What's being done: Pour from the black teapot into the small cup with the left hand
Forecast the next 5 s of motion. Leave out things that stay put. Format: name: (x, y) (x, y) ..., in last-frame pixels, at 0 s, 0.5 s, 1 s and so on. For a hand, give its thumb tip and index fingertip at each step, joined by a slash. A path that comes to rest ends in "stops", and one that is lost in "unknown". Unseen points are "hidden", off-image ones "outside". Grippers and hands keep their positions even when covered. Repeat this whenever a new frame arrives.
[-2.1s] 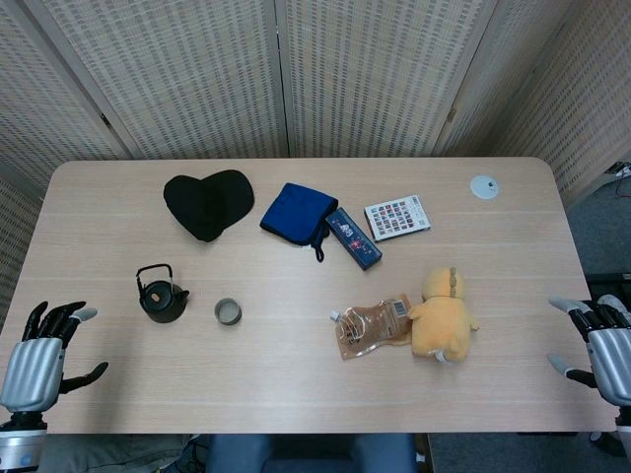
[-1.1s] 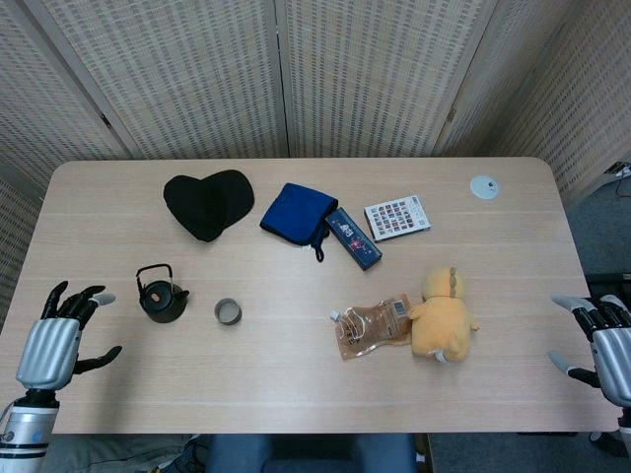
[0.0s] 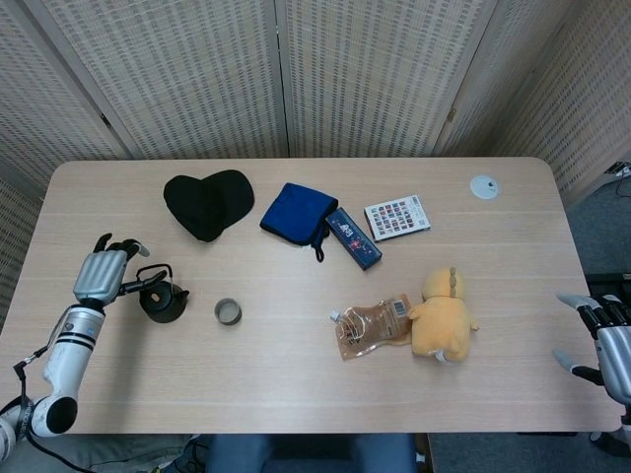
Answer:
left robot hand: (166, 272)/(149, 254) (167, 270)/(147, 261) (170, 275)/(150, 264) (175, 277)/(151, 273) (172, 280)/(149, 276) (164, 300)/(146, 292) (156, 331)/(144, 301) (161, 340)/(157, 303) (163, 338)/(163, 296) (160, 330)/(164, 279) (153, 319)/(156, 270)
right robot hand: (553, 351)/(557, 295) (558, 351)/(562, 296) (560, 351)/(564, 296) (560, 349)/(565, 296) (557, 348)/(562, 294) (552, 346)/(556, 293) (549, 345)/(552, 292) (560, 338)/(567, 283) stops

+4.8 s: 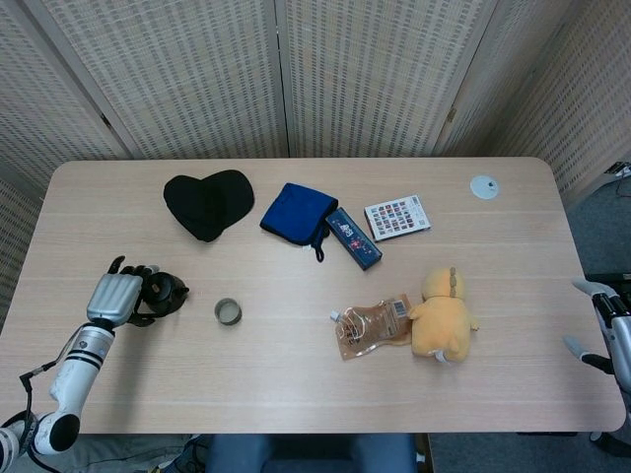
left robot hand: (155, 320)/(158, 270) (150, 316)/(154, 269) (150, 321)/(152, 283) (152, 325)/(154, 293) (152, 329)/(154, 297) (154, 332)/(156, 301) (155, 335)/(156, 302) (156, 338)/(153, 308) (158, 341)/(151, 316) (159, 341)/(153, 324) (173, 329)/(152, 317)

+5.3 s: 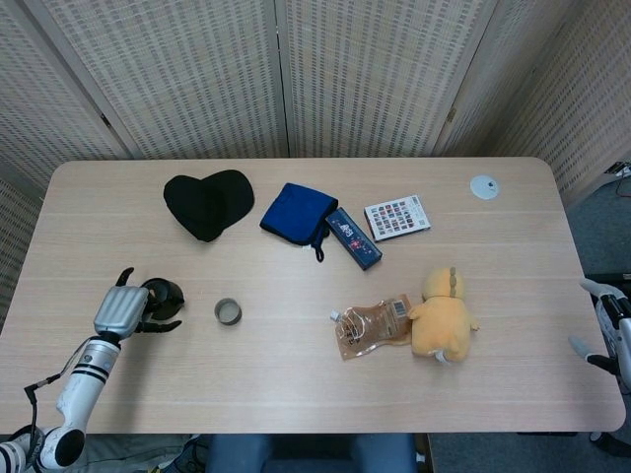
black teapot: (160, 300) (149, 318) (146, 312) (153, 306) (157, 306) (168, 308) (173, 309) (182, 306) (187, 302) (190, 298) (193, 297)
left robot hand: (181, 321)/(151, 312) (174, 306)/(144, 305) (168, 299)/(139, 300) (169, 293)/(144, 299) (166, 298)/(146, 301) (175, 305)/(156, 305) (181, 305)/(163, 306) (189, 302)/(175, 305) (197, 295)/(183, 301) (202, 294)/(189, 301) (208, 298)/(194, 302)
right robot hand: (569, 336)/(580, 282) (567, 336)/(577, 281) (568, 337)/(578, 282) (573, 339)/(584, 284) (574, 341)/(586, 285) (576, 343)/(589, 287) (577, 344)/(590, 288) (582, 339)/(595, 283) (585, 340)/(600, 282) stops

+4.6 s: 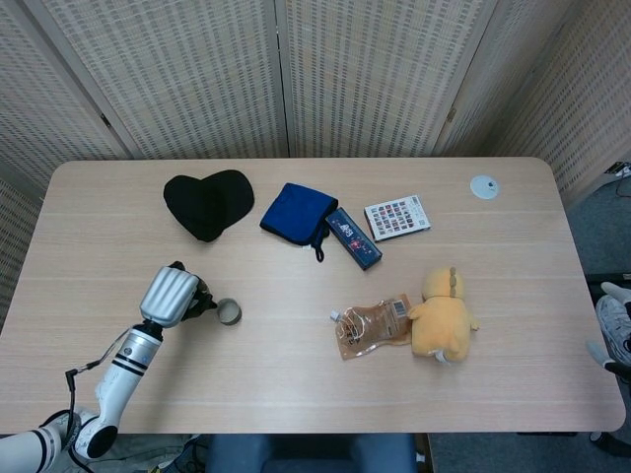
left robot hand: (203, 294)/(190, 302) (209, 299)/(195, 303) (213, 300)/(199, 303) (217, 302)/(203, 304) stops

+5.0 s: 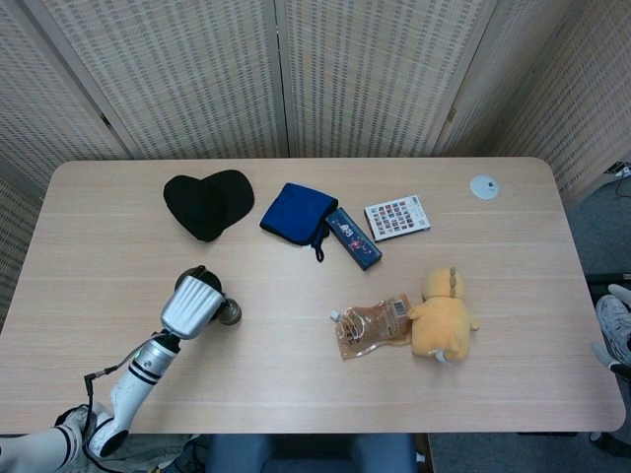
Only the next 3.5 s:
black teapot: (199, 292) (205, 291) (191, 289) (177, 289) (170, 293) (168, 298) (166, 302) (165, 305)
left robot hand: (221, 305)/(207, 306) (218, 295)/(204, 300) (196, 285)/(179, 290) (180, 281)/(159, 285) (178, 286)/(152, 288) (180, 293)/(154, 294) (183, 300)/(158, 298) (182, 302)/(164, 298)
right robot hand: (593, 343)/(608, 287) (590, 341)/(606, 285) (587, 340)/(602, 284) stops

